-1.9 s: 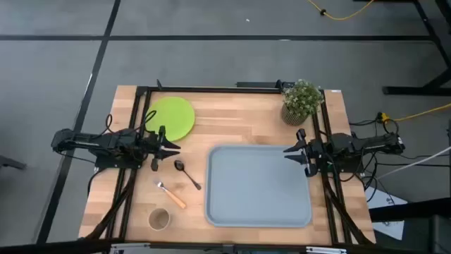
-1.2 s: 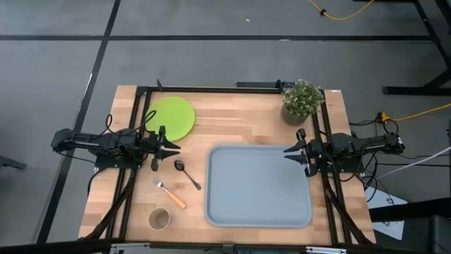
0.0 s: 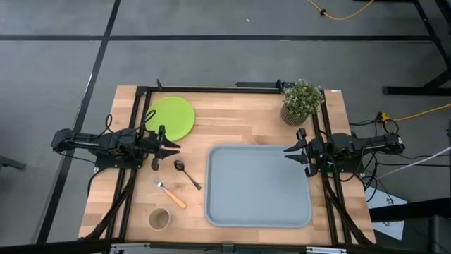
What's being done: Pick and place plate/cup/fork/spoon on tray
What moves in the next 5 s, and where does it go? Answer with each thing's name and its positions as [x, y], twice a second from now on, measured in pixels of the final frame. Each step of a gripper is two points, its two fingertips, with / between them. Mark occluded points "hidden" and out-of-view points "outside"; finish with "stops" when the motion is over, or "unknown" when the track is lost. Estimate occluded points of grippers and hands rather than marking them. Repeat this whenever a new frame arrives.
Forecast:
green plate: [170, 119] [170, 119] [170, 119] [170, 119] [170, 119] [170, 119] [170, 119] [170, 118] [170, 118] [170, 116] [207, 124]
robot's left gripper: [181, 148]/[180, 152] [171, 127]/[171, 132] [188, 131]/[189, 135] [193, 137]/[194, 141] [181, 142]/[182, 145] [181, 138]/[182, 141] [179, 137]/[180, 140] [178, 137]/[179, 140] [175, 136]/[176, 139] [175, 135]/[175, 135] [200, 133]/[200, 133]

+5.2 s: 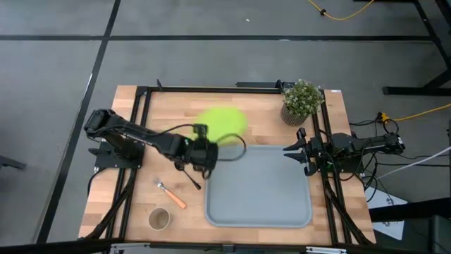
green plate: [220, 127] [239, 152] [253, 174] [259, 179] stops
robot's left gripper: [212, 145]/[212, 145] [232, 184]/[232, 184] [238, 188]/[237, 190] [239, 186]/[238, 188] [237, 186]/[236, 187] [244, 186]/[242, 187] [252, 182]/[251, 184] [257, 168]/[256, 170] [257, 168]/[257, 170] [252, 176]/[252, 178] [244, 184]/[244, 186]

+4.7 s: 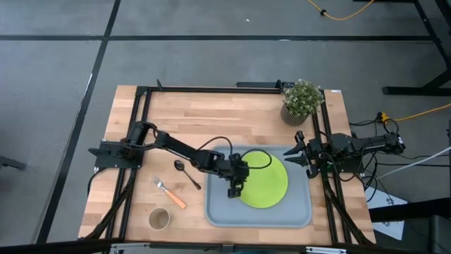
robot's left gripper: [247, 180]/[247, 181] [239, 188]/[239, 190] [235, 195]/[236, 196] [233, 181]/[233, 183] [185, 158]/[185, 160] [167, 178]/[167, 180] [168, 177]/[169, 178] [167, 182]/[167, 184] [172, 194]/[173, 196] [170, 200]/[170, 202] [173, 206]/[174, 211]

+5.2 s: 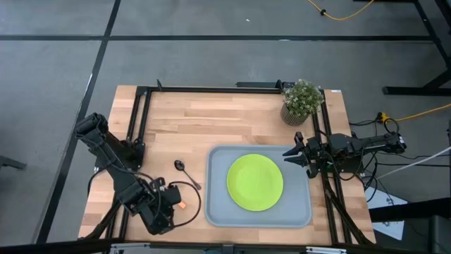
beige cup: hidden hidden [159, 219] hidden [201, 178] hidden hidden hidden hidden hidden hidden
robot's left gripper: [173, 206]/[174, 211] [164, 207]/[163, 212] [163, 205]/[163, 210] [166, 206]/[166, 208] [190, 186]/[190, 186] [201, 161]/[201, 161] [214, 158]/[214, 158] [220, 154]/[220, 154] [221, 154]/[221, 155] [221, 153]/[221, 154] [220, 150]/[220, 152]

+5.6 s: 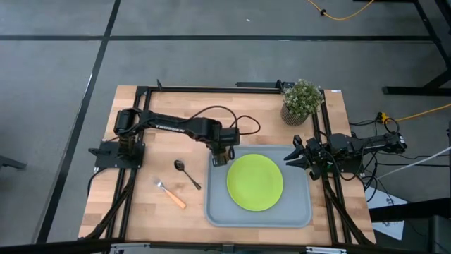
robot's left gripper: [222, 147]/[222, 149] [216, 143]/[216, 145] [207, 165]/[207, 167] [206, 162]/[209, 162] [187, 193]/[189, 192] [193, 188]/[195, 187] [182, 195]/[184, 194] [179, 188]/[181, 187] [171, 171]/[173, 172] [170, 180]/[172, 181] [162, 199]/[164, 199]

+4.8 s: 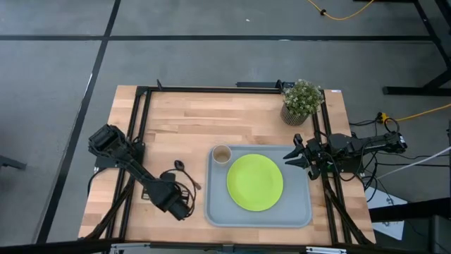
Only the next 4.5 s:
fork with orange handle: hidden hidden [173, 190] [176, 186] [179, 181] [179, 181] hidden hidden hidden hidden
robot's left gripper: [164, 194]/[167, 194] [161, 197]/[163, 197] [163, 190]/[164, 190] [175, 171]/[175, 171] [176, 175]/[176, 175] [180, 188]/[180, 188] [179, 195]/[179, 195] [187, 180]/[187, 180] [186, 169]/[186, 169] [187, 158]/[187, 158]

